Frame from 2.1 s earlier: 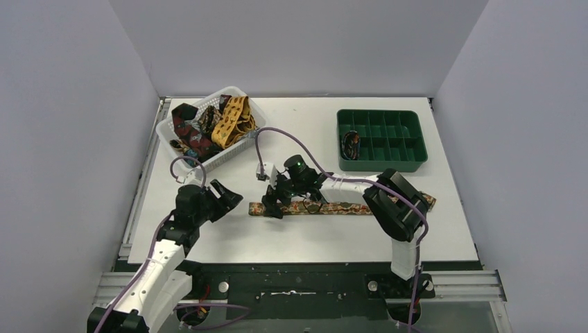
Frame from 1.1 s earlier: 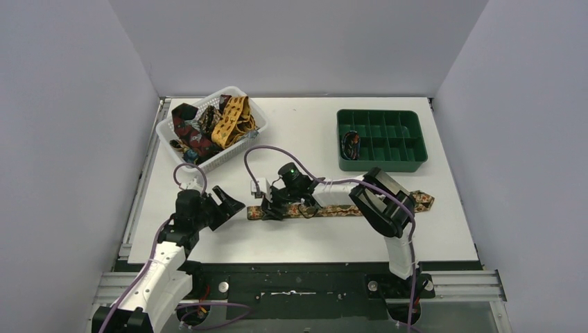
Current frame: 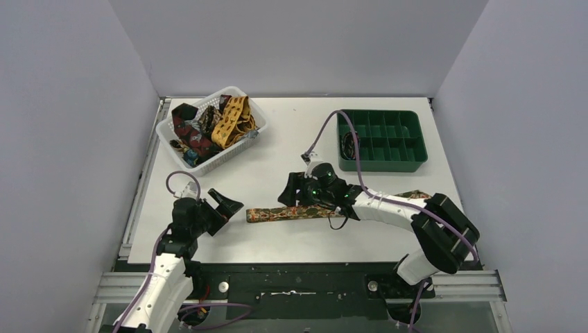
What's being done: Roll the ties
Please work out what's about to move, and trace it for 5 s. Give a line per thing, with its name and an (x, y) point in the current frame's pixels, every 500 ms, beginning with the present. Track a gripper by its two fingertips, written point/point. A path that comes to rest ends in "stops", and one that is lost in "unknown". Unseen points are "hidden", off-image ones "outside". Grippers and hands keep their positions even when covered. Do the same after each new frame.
robot's left gripper: (228, 218)/(242, 204) (239, 218)/(246, 210) (241, 218)/(249, 212) (247, 219)/(254, 213) (249, 217)/(255, 213) (252, 217)/(256, 214) (251, 215)/(253, 214) (242, 208)/(245, 207) (236, 205)/(239, 205) (240, 203)/(243, 204) (251, 202)/(255, 203)
robot's right gripper: (279, 199)/(293, 196) (268, 210)/(272, 210) (264, 211)/(267, 211) (267, 215)/(270, 215) (268, 215)/(271, 215) (268, 215)/(271, 215) (265, 212)/(270, 212) (269, 201)/(275, 200) (284, 191)/(291, 191) (296, 187)/(303, 188) (303, 186)/(311, 188)

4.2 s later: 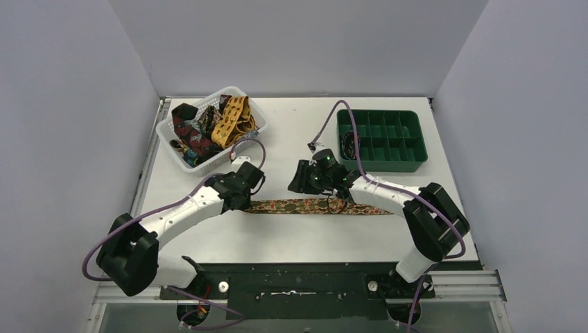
robot's left gripper: (237, 202)/(240, 202) (244, 203)/(247, 203) (256, 204)/(261, 205) (264, 205)/(277, 206) (241, 191)/(260, 185) (225, 214)/(242, 203) (228, 216)/(244, 205) stops
robot's right gripper: (289, 188)/(296, 189) (300, 185)/(308, 187) (305, 186)/(313, 188) (304, 185)/(314, 188) (286, 183)/(302, 175) (258, 208)/(266, 188) (253, 215)/(256, 193) (256, 212)/(256, 202) (253, 231)/(252, 215) (259, 214)/(269, 190) (278, 200)/(297, 199)

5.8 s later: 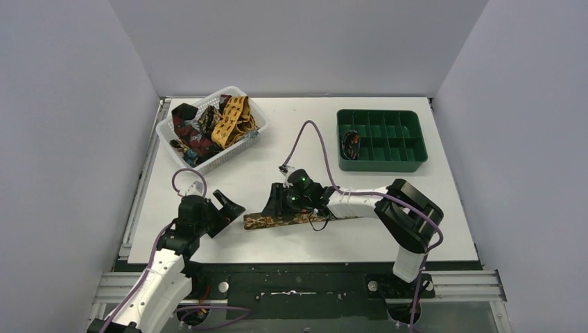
orange and green patterned tie: (324, 215) (324, 215) (324, 215) (324, 215) (324, 215) (324, 215) (323, 215) (318, 212) (315, 210) (311, 209) (309, 209)
robot's left gripper: (228, 221)/(243, 208) (232, 224)/(246, 212) (240, 224)/(253, 214) (244, 224)/(254, 215) (248, 221)/(257, 215) (250, 221)/(257, 217) (251, 221)/(253, 220) (242, 214)/(245, 213) (240, 210)/(243, 209) (233, 206)/(237, 206) (240, 207)/(243, 208)
robot's right gripper: (262, 214)/(270, 214) (262, 218)/(268, 218) (266, 219)/(270, 219) (266, 219)/(270, 220) (266, 219)/(269, 220) (267, 219)/(269, 219) (266, 218)/(270, 219) (272, 195)/(275, 195) (282, 206)/(285, 206) (284, 198)/(289, 198) (304, 184)/(309, 185)

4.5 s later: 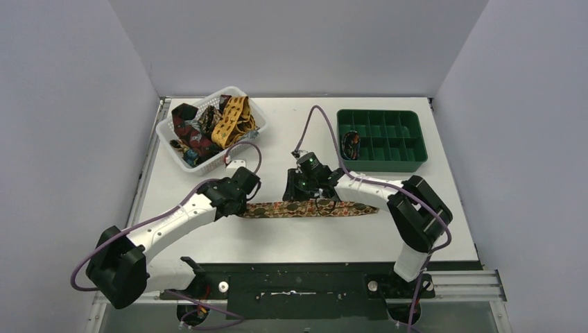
robot's left gripper: (233, 206)/(237, 206) (240, 207)/(243, 208) (249, 209)/(256, 210) (255, 198)/(274, 199) (222, 214)/(242, 204) (222, 221)/(237, 206) stops
robot's right gripper: (284, 198)/(288, 198) (304, 185)/(309, 185) (309, 183)/(315, 185) (302, 183)/(318, 186) (268, 197)/(283, 184) (247, 219)/(252, 194) (248, 222)/(249, 201) (249, 221)/(249, 210) (254, 234)/(252, 210) (275, 199)/(290, 178) (269, 206)/(282, 205)

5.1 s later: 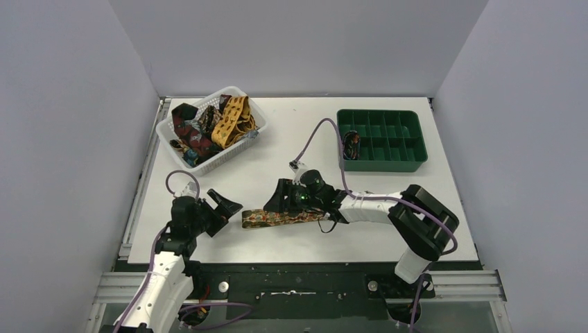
robot's left gripper: (228, 219)/(241, 205) (232, 222)/(244, 210) (235, 222)/(246, 211) (243, 222)/(253, 213) (245, 218)/(256, 210) (248, 217)/(257, 213) (248, 215)/(253, 213) (240, 207)/(246, 206) (238, 207)/(244, 207) (250, 203)/(258, 206) (262, 207)/(272, 211)
robot's right gripper: (265, 207)/(276, 207) (261, 211)/(268, 211) (262, 214)/(266, 214) (265, 216)/(269, 217) (267, 216)/(270, 217) (267, 217)/(270, 217) (267, 214)/(272, 215) (284, 193)/(291, 195) (296, 188)/(303, 190) (306, 187)/(313, 190) (312, 187)/(319, 190)

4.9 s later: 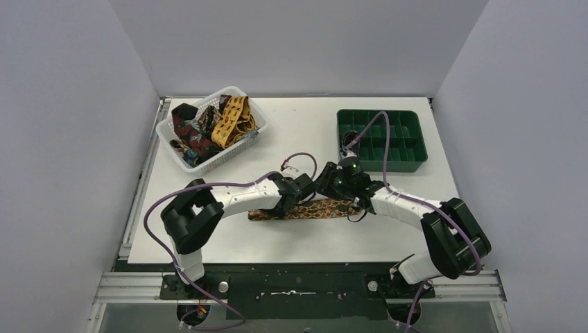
robot's left gripper: (261, 206)/(270, 210) (269, 204)/(285, 209) (238, 202)/(260, 197) (228, 217)/(247, 205) (229, 217)/(248, 205) (230, 219)/(249, 207) (231, 219)/(249, 207) (229, 216)/(248, 204) (235, 219)/(252, 206) (240, 220)/(255, 209) (243, 218)/(257, 208)
robot's right gripper: (311, 187)/(318, 190) (313, 185)/(322, 189) (291, 186)/(305, 177) (262, 216)/(265, 193) (260, 219)/(260, 199) (259, 217)/(259, 206) (258, 221)/(258, 195) (283, 173)/(302, 158) (277, 194)/(289, 194) (267, 204)/(278, 206) (267, 206)/(274, 208)

